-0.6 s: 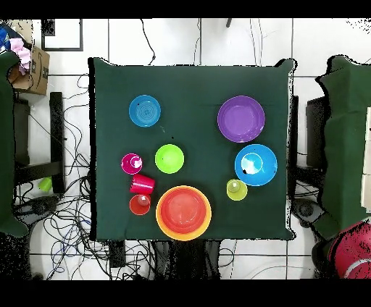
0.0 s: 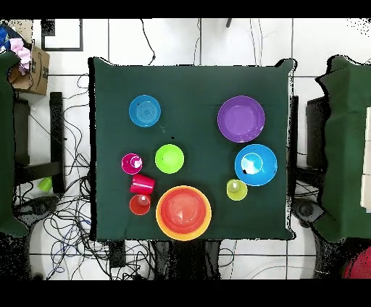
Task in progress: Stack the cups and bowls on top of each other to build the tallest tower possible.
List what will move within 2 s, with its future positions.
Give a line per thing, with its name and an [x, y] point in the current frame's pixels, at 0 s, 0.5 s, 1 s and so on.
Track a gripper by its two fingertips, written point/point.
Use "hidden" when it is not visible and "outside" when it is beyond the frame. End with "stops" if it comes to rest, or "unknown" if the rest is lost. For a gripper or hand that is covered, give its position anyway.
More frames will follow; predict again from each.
gripper: outside outside [365, 136]/outside [346, 138]/[357, 141] [327, 138]/[338, 142]

